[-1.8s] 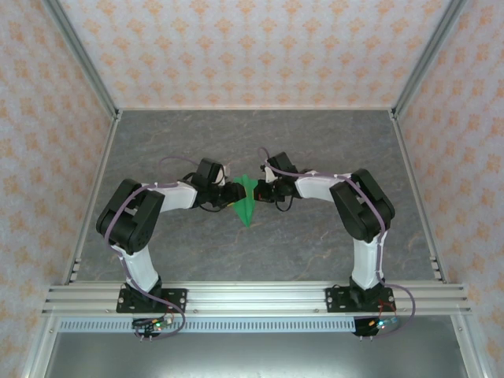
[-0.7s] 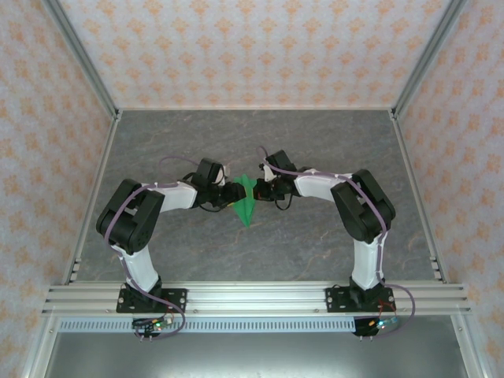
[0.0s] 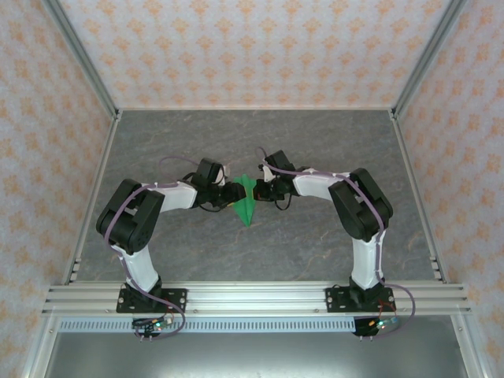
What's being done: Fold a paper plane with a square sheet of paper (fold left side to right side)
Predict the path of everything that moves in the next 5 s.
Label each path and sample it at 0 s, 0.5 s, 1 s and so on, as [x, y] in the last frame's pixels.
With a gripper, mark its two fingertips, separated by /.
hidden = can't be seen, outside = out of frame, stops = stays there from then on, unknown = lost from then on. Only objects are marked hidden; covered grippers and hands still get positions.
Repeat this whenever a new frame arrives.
robot's left gripper: [237, 200]/[245, 196] [235, 197]/[243, 194] [247, 193]/[251, 191] stops
robot's right gripper: [255, 197]/[255, 197] [255, 197]/[255, 197] [255, 197]/[255, 197] [255, 197]/[256, 197] [255, 197]/[256, 197] [255, 197]/[256, 197] [255, 197]/[256, 197] [255, 197]/[255, 197] [253, 194]/[258, 194] [241, 209]/[245, 209] [240, 217]/[243, 217]

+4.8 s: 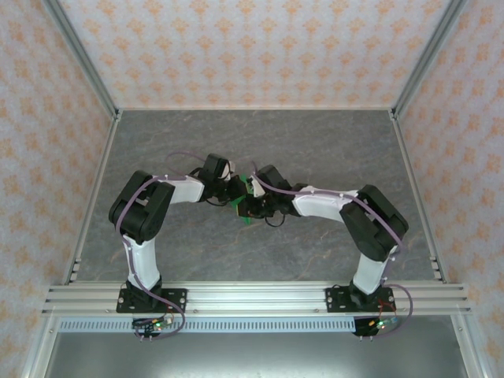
robot's right gripper: [238, 213]/[241, 213] [241, 218]/[244, 218] [241, 219]/[245, 219] [240, 219]/[244, 219] [240, 220]/[244, 220] [240, 221]/[243, 222] [241, 224]/[244, 224] [242, 225]/[245, 226] [248, 220]/[251, 220] [243, 218]/[245, 219] [246, 221]/[247, 221]

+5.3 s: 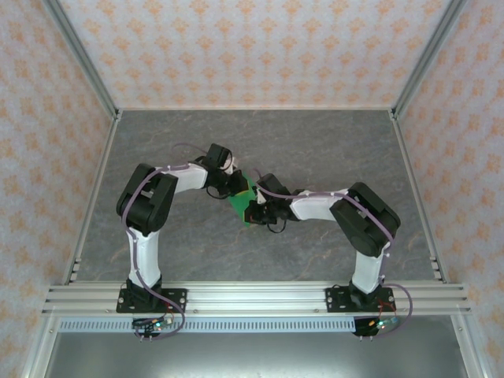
green folded paper: [243, 199] [243, 199] [245, 199] [246, 200] [247, 200] [247, 200] [247, 200] [247, 200] [249, 199] [250, 196] [249, 181]
robot's left gripper: [245, 190]/[247, 189] [243, 176]/[244, 175] [227, 165]/[229, 164] [241, 203]/[243, 202] [249, 205]/[250, 205] [251, 207]/[252, 207] [250, 197]/[251, 197] [240, 174]/[242, 173] [230, 183]/[236, 179] [244, 202]/[252, 198] [252, 197]/[256, 195]
robot's right gripper: [246, 220]/[247, 221] [247, 219]/[248, 219] [250, 222]/[251, 222] [250, 223]/[251, 223] [250, 223]/[251, 223] [250, 223]/[251, 223] [250, 223]/[251, 223] [250, 223]/[251, 223] [252, 197]/[263, 197] [270, 200]/[285, 200] [282, 199]/[297, 203]

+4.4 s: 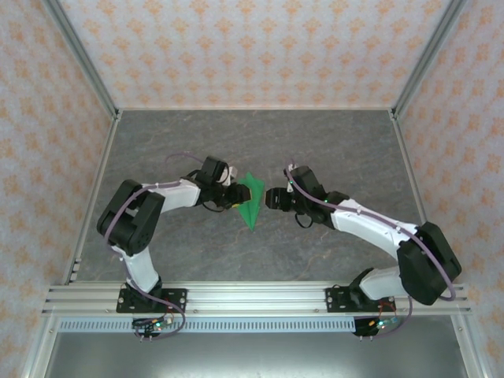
green folded paper: [250, 199] [249, 184] [248, 169] [246, 157] [242, 153] [244, 153] [244, 154] [243, 155] [243, 157] [248, 162] [261, 157]
robot's left gripper: [243, 202]/[251, 199] [250, 198]/[256, 195] [254, 183]/[255, 182] [246, 150]/[247, 149] [242, 147]/[243, 146] [243, 148]/[244, 147] [245, 148]/[246, 147] [244, 150]/[245, 149] [244, 152]/[245, 152] [221, 162]/[235, 157] [176, 172]/[196, 170]
robot's right gripper: [269, 197]/[283, 198] [278, 198]/[294, 200] [277, 197]/[292, 205] [257, 183]/[264, 192] [266, 175]/[271, 182] [252, 181]/[256, 189] [248, 180]/[249, 185] [248, 184]/[249, 187] [248, 187]/[249, 189] [252, 192]/[253, 192] [275, 191]/[276, 190]

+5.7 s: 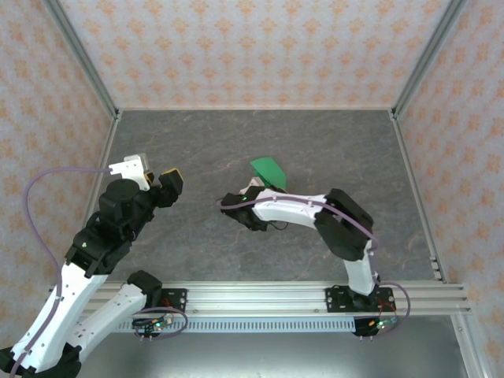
green folded paper: [270, 178] [268, 188] [272, 189] [273, 190] [274, 191] [274, 191] [275, 191] [275, 191] [276, 192] [268, 189] [263, 192]
robot's left gripper: [153, 174]/[176, 170] [155, 175]/[178, 171] [193, 181]/[213, 177] [245, 199]/[261, 194] [264, 204]/[280, 199] [263, 207]/[279, 202] [259, 200]/[276, 195] [266, 203]/[281, 199] [273, 203]/[279, 201] [269, 199]/[270, 199] [260, 204]/[260, 204]
robot's right gripper: [285, 194]/[286, 194] [277, 214]/[280, 208] [272, 215]/[292, 200] [296, 202]/[321, 204] [298, 202]/[321, 206] [298, 201]/[322, 206] [298, 203]/[322, 207] [298, 203]/[322, 207] [298, 202]/[322, 207] [295, 204]/[316, 210] [273, 199]/[286, 208]

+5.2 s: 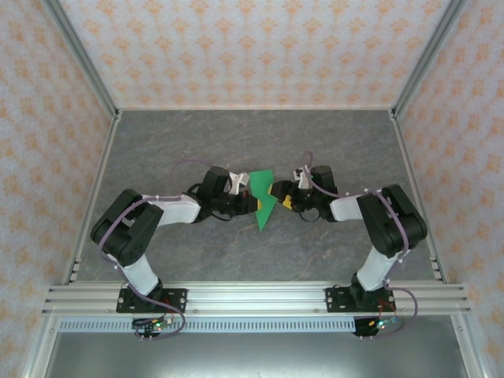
green folded paper: [263, 195] [263, 201] [264, 207] [264, 212] [263, 213] [264, 213] [266, 213] [266, 214] [268, 215] stops
robot's left gripper: [260, 207]/[261, 207] [261, 208]/[262, 208] [261, 216]/[261, 216] [257, 216]/[264, 215] [247, 211]/[254, 210] [255, 226]/[262, 225] [252, 223]/[259, 222] [258, 218]/[265, 217] [260, 226]/[268, 224] [262, 220]/[269, 218] [261, 218]/[268, 217]
robot's right gripper: [269, 192]/[279, 200] [269, 191]/[271, 193] [273, 200]/[274, 200] [272, 204]/[272, 205] [270, 205]/[271, 205] [270, 205]/[271, 205] [275, 204]/[276, 205] [274, 205]/[275, 205] [276, 209]/[277, 209] [279, 205]/[286, 209] [276, 200]/[284, 205]

